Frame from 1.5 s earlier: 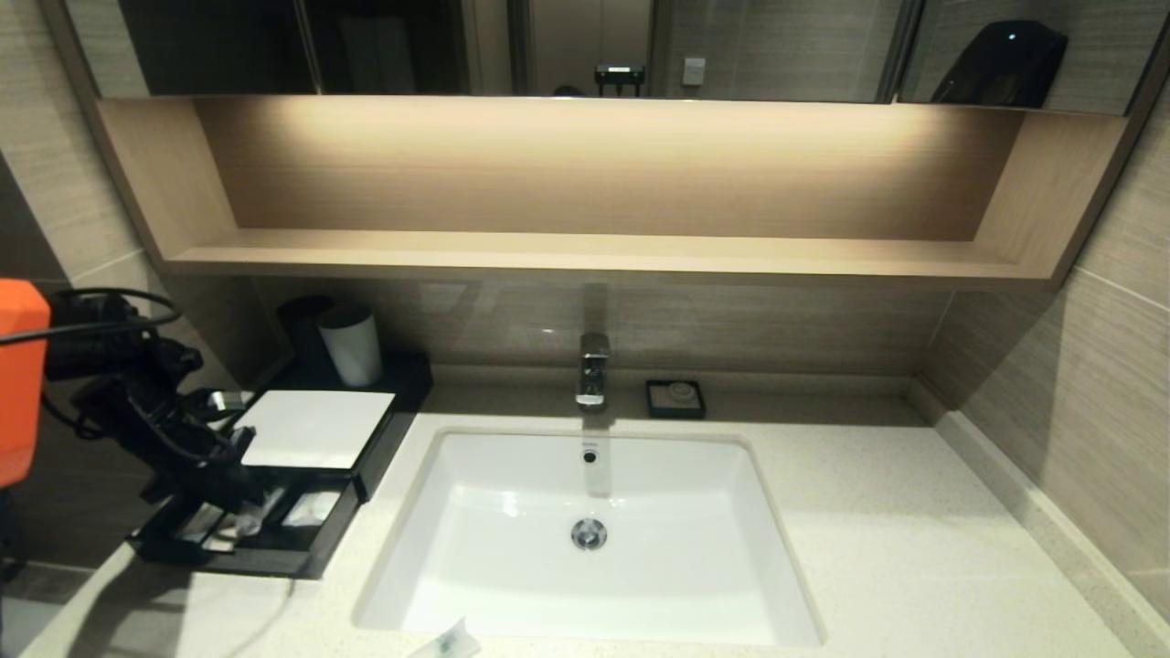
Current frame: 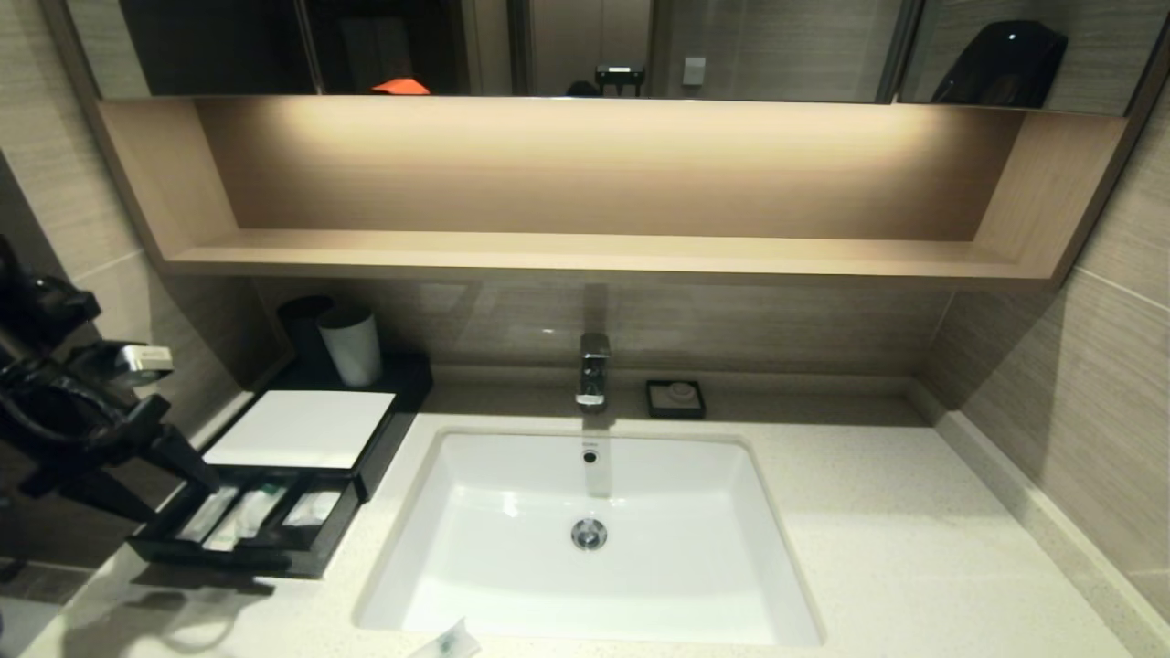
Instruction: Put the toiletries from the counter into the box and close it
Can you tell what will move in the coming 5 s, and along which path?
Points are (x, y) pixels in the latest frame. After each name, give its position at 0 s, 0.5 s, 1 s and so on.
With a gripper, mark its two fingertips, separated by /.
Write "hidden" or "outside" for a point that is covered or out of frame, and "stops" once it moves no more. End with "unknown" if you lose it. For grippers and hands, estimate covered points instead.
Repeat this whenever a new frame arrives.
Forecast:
robot's left gripper: (153, 522)/(216, 495) (150, 593)/(152, 593) (165, 653)/(166, 655) outside outside outside (331, 595)/(332, 597) (384, 584)/(385, 586) (405, 565)/(406, 567) (448, 545)/(449, 546) (448, 586)/(449, 588)

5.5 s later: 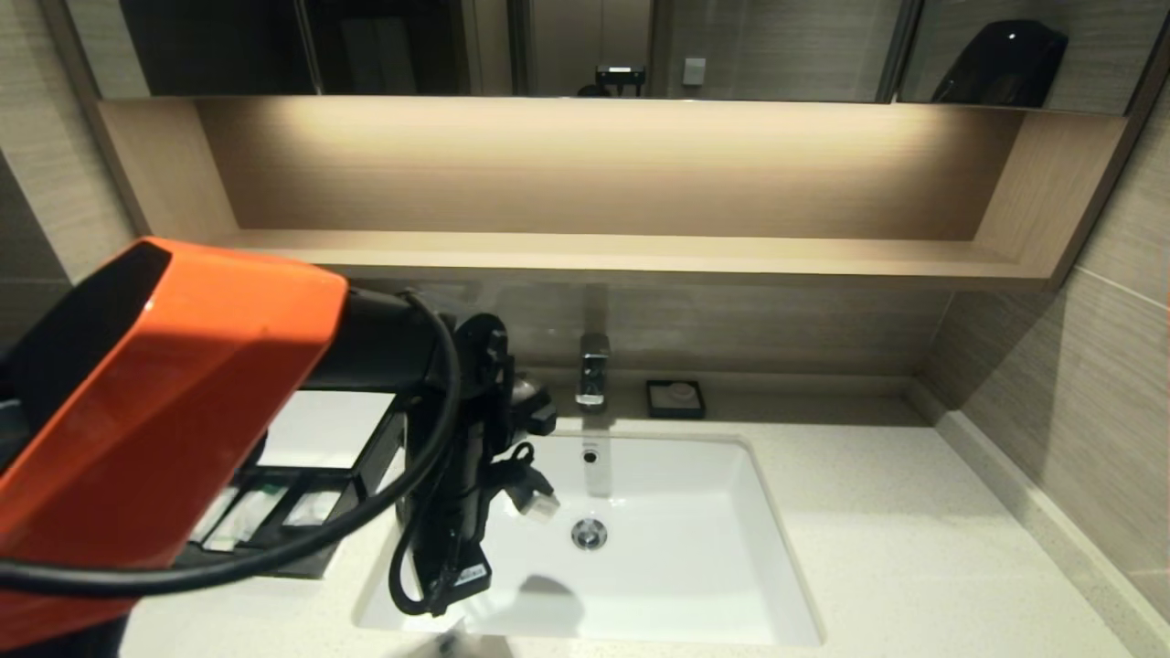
robot's left gripper: (434, 608)/(435, 610) (421, 616)/(422, 619) (423, 624)/(423, 627) (425, 607)/outside (426, 599)/outside (429, 595)/outside (430, 591)/outside (431, 592)/outside (432, 593)/outside stops

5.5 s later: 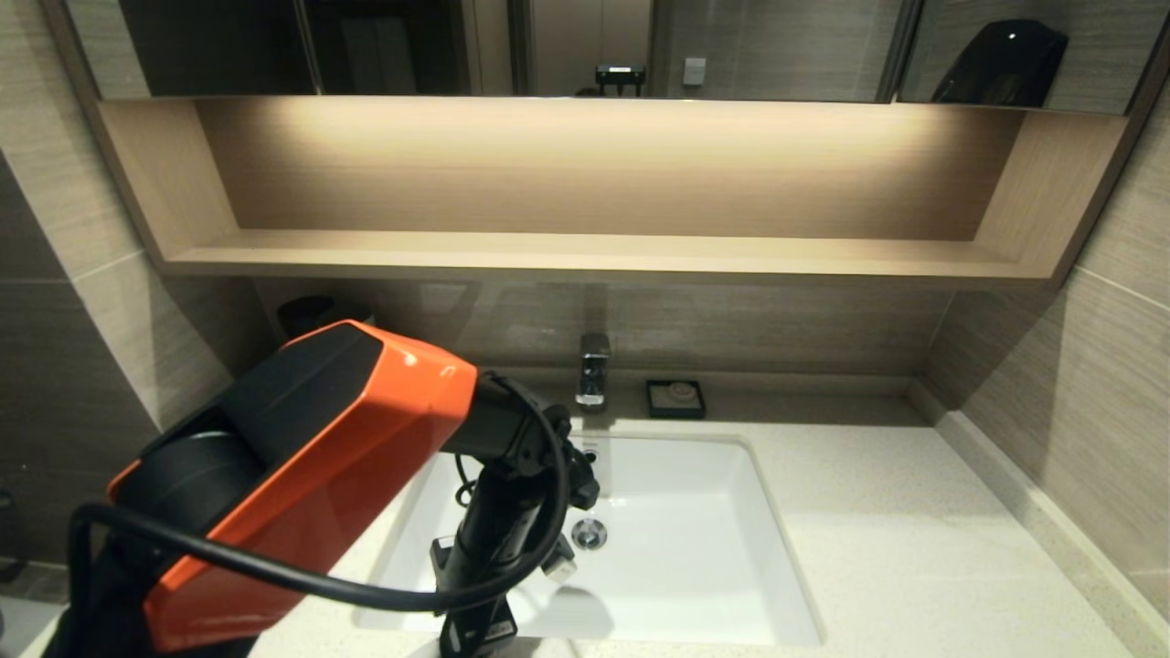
wrapped toiletry packet with green label: (439, 647) (435, 648) (418, 649) (390, 646) (356, 634) (314, 619) (257, 602) (204, 594) (189, 592) (197, 583) (206, 574)
robot's left gripper: (439, 609)/outside (445, 636)/(446, 643) (442, 629)/(442, 632) (430, 606)/(431, 609) (399, 580)/(400, 582) (348, 545)/(350, 547) (282, 509)/(285, 509) (204, 496)/(207, 496) (200, 484)/(203, 484) stops

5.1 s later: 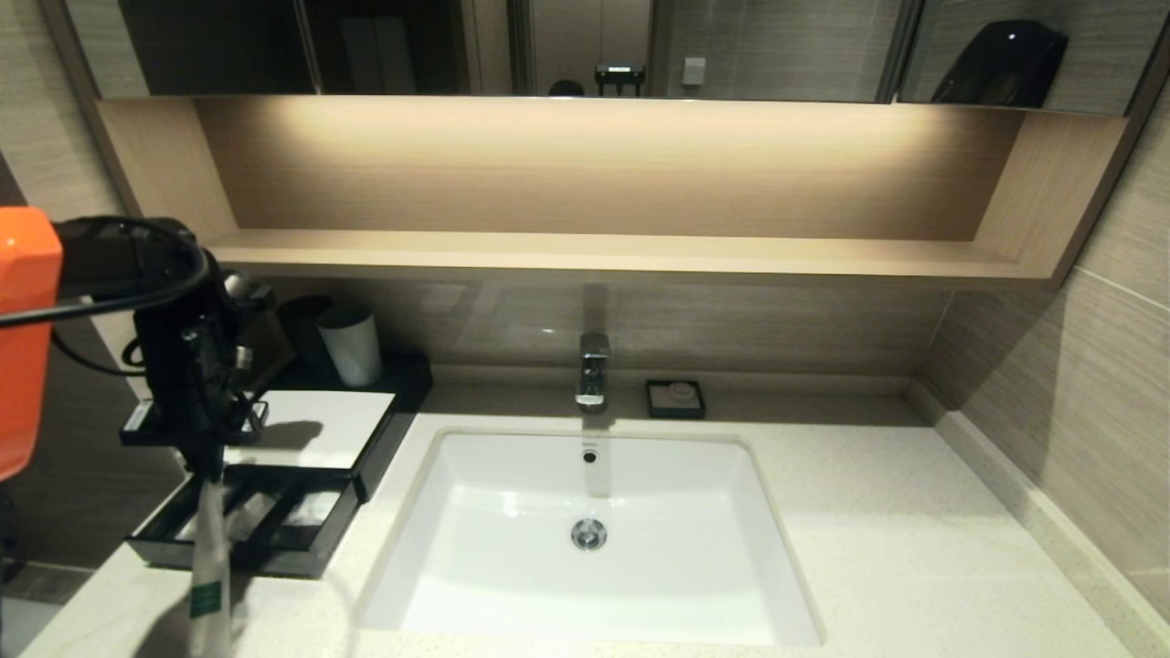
robot's left gripper: (209, 478)/(212, 478) (216, 476)/(219, 476) (218, 476)/(227, 476) (191, 474)/(259, 474) (155, 462)/(253, 459) (122, 541)/(215, 528) (158, 614)/(162, 613) (160, 646)/(163, 645) (151, 649)/(155, 648) outside outside

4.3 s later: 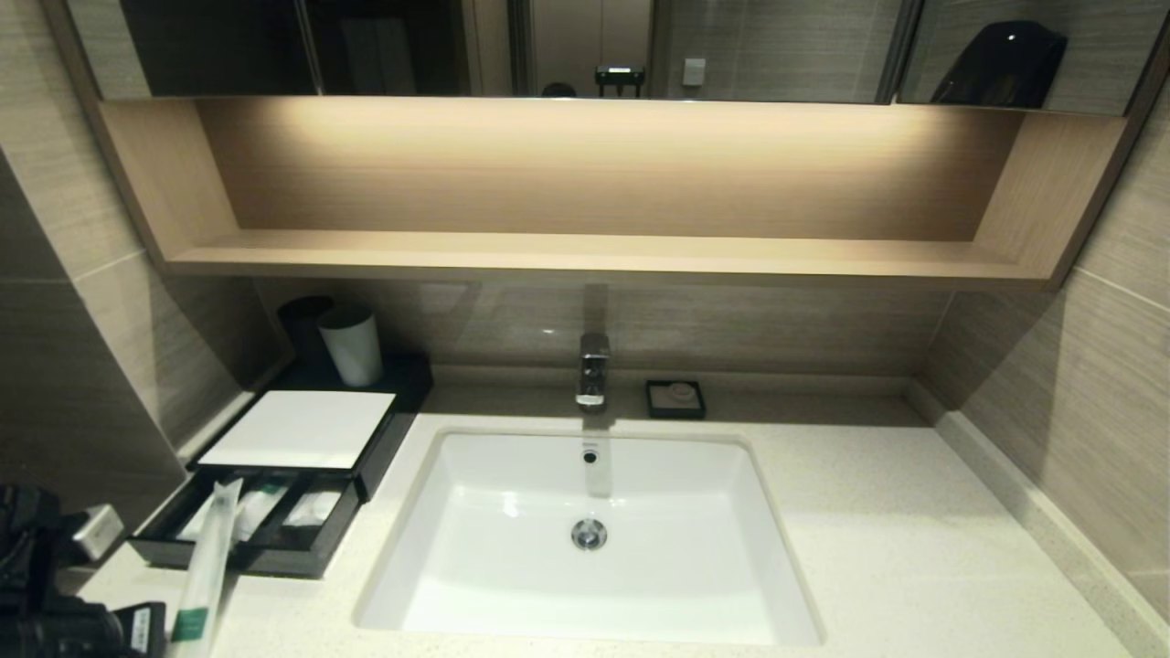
robot's left gripper: (153, 656)/(157, 656) outside outside/(212, 650) outside/(231, 640) outside/(240, 640) outside/(245, 632) outside/(247, 635) (148, 654)/(235, 632) (191, 651)/(195, 650) (188, 653)/(193, 652) (175, 623)/(180, 622)

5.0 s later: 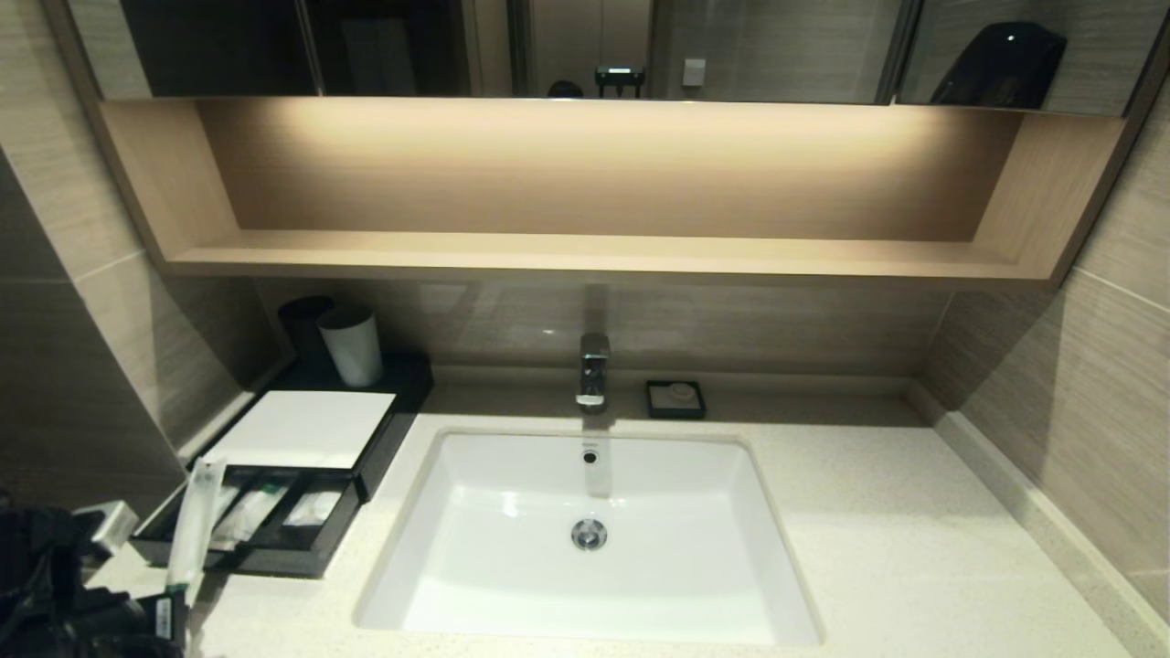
wrapped toiletry packet with green label: (181, 574) (159, 532) (131, 524) (112, 565) (113, 571) (119, 551) (128, 534) (142, 531) (150, 528) (156, 524) (164, 520)
robot's left gripper: (175, 623)/(180, 622) (164, 602)/(168, 601) (111, 536)/(117, 535) (73, 624)/(78, 624) (76, 608)/(82, 607) (93, 582)/(97, 582) (102, 564)/(106, 564) (117, 559)/(121, 558) (128, 554)/(132, 554) (138, 544)/(142, 544) (149, 539)/(154, 539)

